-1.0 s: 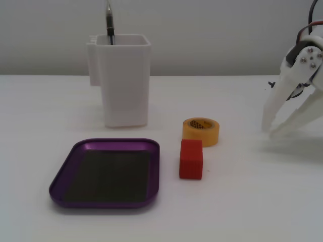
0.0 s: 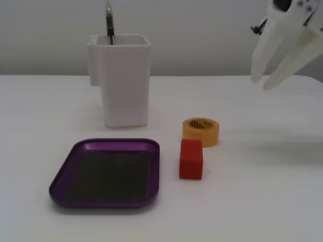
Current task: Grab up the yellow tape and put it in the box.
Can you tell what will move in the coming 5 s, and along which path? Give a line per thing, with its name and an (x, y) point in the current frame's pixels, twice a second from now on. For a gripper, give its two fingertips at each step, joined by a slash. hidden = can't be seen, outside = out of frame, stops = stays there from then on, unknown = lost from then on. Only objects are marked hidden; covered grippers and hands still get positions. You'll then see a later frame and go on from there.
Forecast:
yellow tape roll: (201, 132) (206, 131) (211, 130) (209, 124) (178, 99) (149, 86) (129, 123) (119, 147) (118, 152) stops
white robot gripper: (254, 82)/(265, 89) (242, 101)/(255, 106) (230, 119)/(244, 122) (215, 129)/(229, 132) (185, 103)/(198, 112) (157, 89)/(169, 103) (137, 128)/(150, 134) (126, 137)/(144, 141) (153, 115)/(173, 122) (202, 85)/(221, 95) (251, 55)/(269, 69)

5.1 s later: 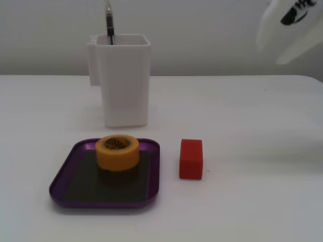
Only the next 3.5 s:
white robot gripper: (260, 49)/(278, 64) (257, 99)/(276, 111) (257, 130)/(275, 140) (263, 133)/(275, 141) (268, 136)/(275, 142) stops

